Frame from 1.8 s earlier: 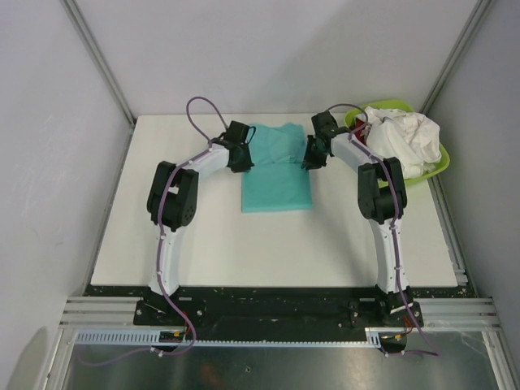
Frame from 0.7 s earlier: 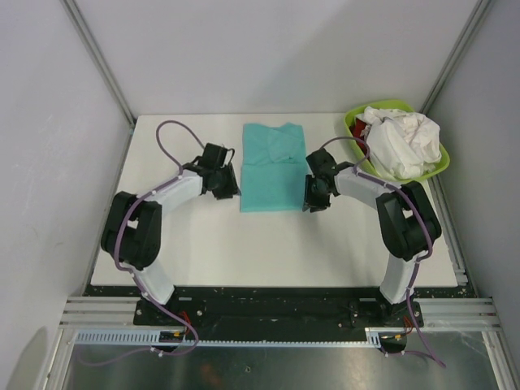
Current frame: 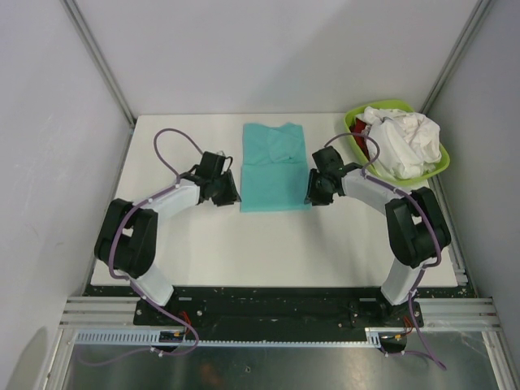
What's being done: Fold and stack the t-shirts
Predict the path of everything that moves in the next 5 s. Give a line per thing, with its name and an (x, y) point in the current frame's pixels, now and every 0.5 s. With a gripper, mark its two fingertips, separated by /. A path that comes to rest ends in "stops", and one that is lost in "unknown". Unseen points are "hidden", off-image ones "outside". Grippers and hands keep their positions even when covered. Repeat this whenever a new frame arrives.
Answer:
teal t-shirt: (275, 168) (275, 168) (275, 168) (275, 169) (278, 185) (282, 206) (283, 192) (283, 178) (282, 188) (285, 209) (287, 206)
robot's left gripper: (235, 202)/(241, 200) (238, 204)/(243, 202) (239, 212)/(244, 210) (244, 211)/(246, 210) (244, 222)/(244, 222) (242, 249)/(242, 249) (249, 197)/(249, 197) (253, 156)/(253, 156) (252, 176)/(252, 176) (248, 196)/(248, 196) (242, 184)/(253, 180)
robot's right gripper: (306, 202)/(312, 203) (306, 207)/(311, 208) (306, 207)/(311, 208) (306, 208)/(310, 208) (313, 222)/(313, 222) (318, 245)/(318, 245) (319, 195)/(319, 195) (304, 157)/(304, 157) (308, 177)/(308, 177) (312, 191)/(312, 191) (316, 178)/(324, 182)

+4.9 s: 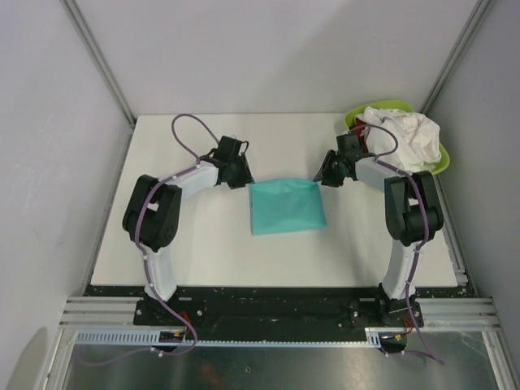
teal t-shirt: (287, 206) (287, 206) (287, 206) (286, 203) (286, 201) (286, 201) (285, 201) (261, 202) (215, 207) (180, 212) (165, 213)
robot's left gripper: (245, 184)/(253, 181) (250, 178)/(250, 178) (259, 187)/(259, 187) (255, 181)/(255, 181) (244, 184)/(251, 181) (250, 208)/(258, 206) (252, 211)/(257, 210) (238, 208)/(238, 208) (177, 219)/(177, 219) (143, 217)/(143, 217) (130, 212)/(130, 212)
robot's right gripper: (316, 179)/(322, 182) (313, 171)/(315, 172) (310, 182)/(312, 182) (312, 177)/(314, 177) (315, 172)/(322, 174) (317, 178)/(324, 180) (316, 185)/(323, 187) (314, 191)/(322, 192) (303, 202)/(310, 202) (296, 208)/(303, 208) (294, 212)/(301, 212)

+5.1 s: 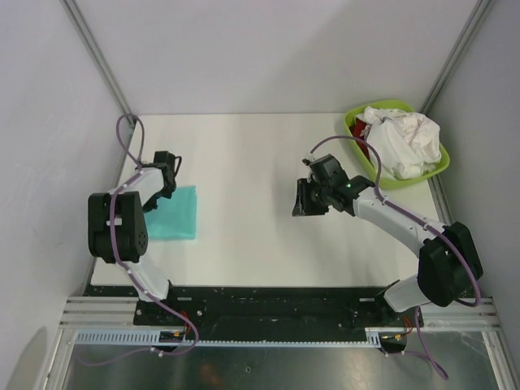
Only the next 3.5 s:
teal t-shirt: (162, 214) (161, 216) (161, 216) (161, 216) (155, 218) stops
robot's left gripper: (124, 213)/(128, 214) (157, 197)/(182, 193) (190, 210)/(213, 208) (176, 217)/(200, 216) (161, 225)/(185, 226) (159, 227)/(183, 228) (210, 205)/(237, 209) (254, 204)/(281, 212)
robot's right gripper: (293, 214)/(300, 214) (294, 215)/(301, 215) (296, 221)/(304, 221) (297, 224)/(304, 224) (297, 226)/(304, 226) (297, 227)/(303, 227) (300, 221)/(309, 221) (312, 196)/(330, 201)

